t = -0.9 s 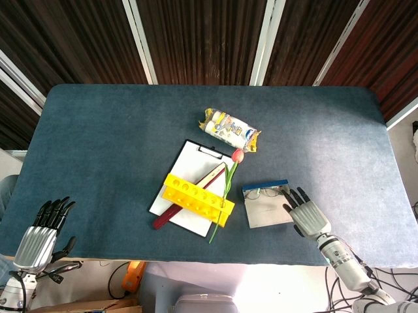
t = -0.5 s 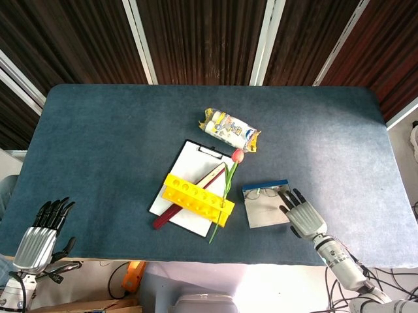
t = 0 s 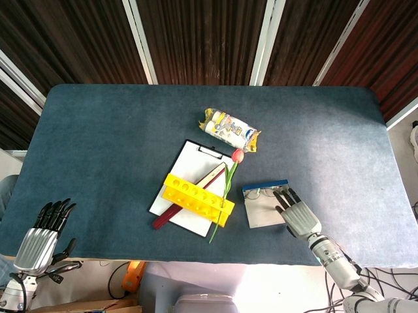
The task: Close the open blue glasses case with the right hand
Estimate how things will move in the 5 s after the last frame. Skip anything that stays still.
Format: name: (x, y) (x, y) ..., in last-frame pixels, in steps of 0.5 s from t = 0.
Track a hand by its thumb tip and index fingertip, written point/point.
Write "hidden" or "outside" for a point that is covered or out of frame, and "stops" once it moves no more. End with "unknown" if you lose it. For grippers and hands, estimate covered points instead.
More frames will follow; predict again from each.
blue glasses case: (268, 204) (268, 204) (268, 203) (269, 203) (268, 200) (268, 197) (268, 195) (268, 188) stops
right robot hand: (287, 226)/(276, 207) (285, 224)/(274, 205) (285, 222)/(276, 205) (284, 220)/(276, 203) (280, 215)/(274, 202) (283, 205)/(278, 192) (280, 195)/(276, 181) (277, 185)/(274, 170) (282, 190)/(274, 157) (283, 199)/(271, 163) (277, 197)/(268, 172)

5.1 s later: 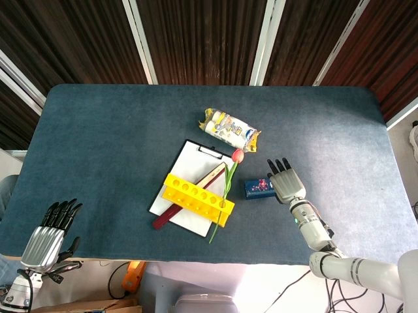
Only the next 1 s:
right robot hand: (275, 194)/(268, 173) (278, 205)/(263, 168) (329, 224)/(328, 180)

